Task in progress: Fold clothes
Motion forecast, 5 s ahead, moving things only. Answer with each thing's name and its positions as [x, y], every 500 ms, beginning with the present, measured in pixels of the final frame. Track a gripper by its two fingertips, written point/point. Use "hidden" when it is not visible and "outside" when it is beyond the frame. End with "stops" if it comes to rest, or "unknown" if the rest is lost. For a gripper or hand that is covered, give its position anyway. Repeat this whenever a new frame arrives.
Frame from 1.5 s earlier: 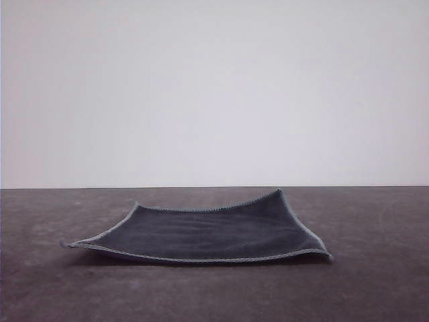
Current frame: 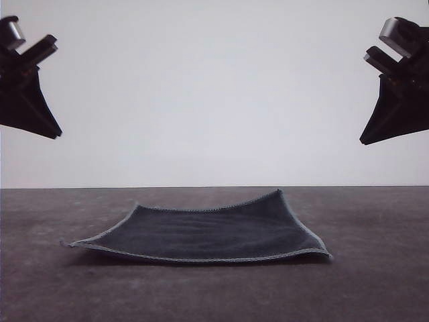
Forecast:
grey and purple cloth: [206, 233] [206, 233] [206, 233] [206, 233] [206, 233] [206, 233] [206, 233] [206, 227] [206, 217] [206, 218] [206, 221]
robot's left gripper: [58, 136]/[60, 134] [55, 147]/[79, 131] [99, 192]/[119, 176] [139, 210]/[158, 196] [155, 213]/[173, 199] [155, 214]/[173, 200] [159, 218]/[159, 218] [145, 201]/[145, 201] [135, 186]/[135, 186] [133, 195]/[133, 195] [126, 198]/[135, 189]
robot's right gripper: [357, 140]/[358, 140] [340, 128]/[364, 145] [292, 146]/[313, 164] [273, 182]/[293, 198] [262, 189]/[281, 205] [257, 197]/[269, 207] [264, 202]/[265, 202] [264, 194]/[264, 194] [274, 164]/[274, 165] [283, 167]/[283, 167] [284, 158]/[289, 170]

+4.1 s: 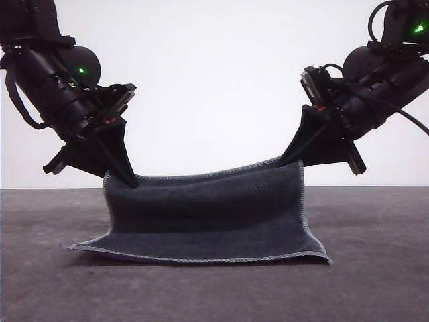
grey and purple cloth: [206, 215] [206, 219] [206, 225] [202, 240] [202, 240] [202, 240] [202, 240] [202, 239] [189, 236] [163, 226] [145, 220]
robot's left gripper: [135, 189]/[135, 189] [130, 197]/[132, 195] [122, 200]/[134, 188] [118, 201]/[135, 184] [62, 152]/[80, 141] [7, 142]/[29, 131] [7, 141]/[28, 130] [13, 138]/[34, 127] stops
robot's right gripper: [277, 166]/[277, 166] [282, 164]/[283, 166] [283, 156]/[290, 170] [281, 149]/[293, 175] [339, 114]/[357, 133] [408, 103]/outside [348, 181]/[372, 205] [291, 217]/[312, 243] [278, 220]/[278, 220] [176, 184]/[176, 184] [114, 176]/[114, 176]

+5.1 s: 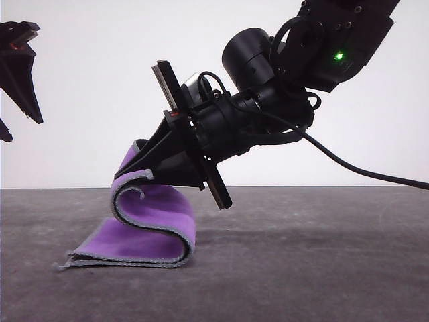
grey and purple cloth: [142, 220] [145, 233] stops
robot's left gripper: [15, 137]/[35, 126] [14, 138]/[34, 126] [13, 138]/[34, 126] [13, 138]/[34, 126] [22, 133]/[23, 132] [23, 133]/[24, 132] [19, 107]/[20, 106] outside outside stops
robot's right gripper: [111, 174]/[113, 179] [101, 156]/[122, 195] [266, 150]/[293, 168] [382, 127]/[412, 136] [400, 132]/[400, 132] [397, 130]/[398, 130] [388, 121]/[388, 122] [378, 110]/[378, 110] [371, 100]/[371, 100] [367, 92]/[367, 92] [364, 82]/[365, 82]

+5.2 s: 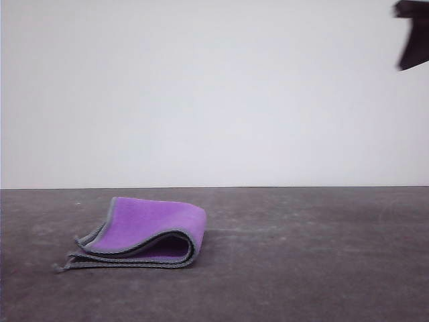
robot's right gripper: [395, 67]/[396, 67] outside outside outside stops

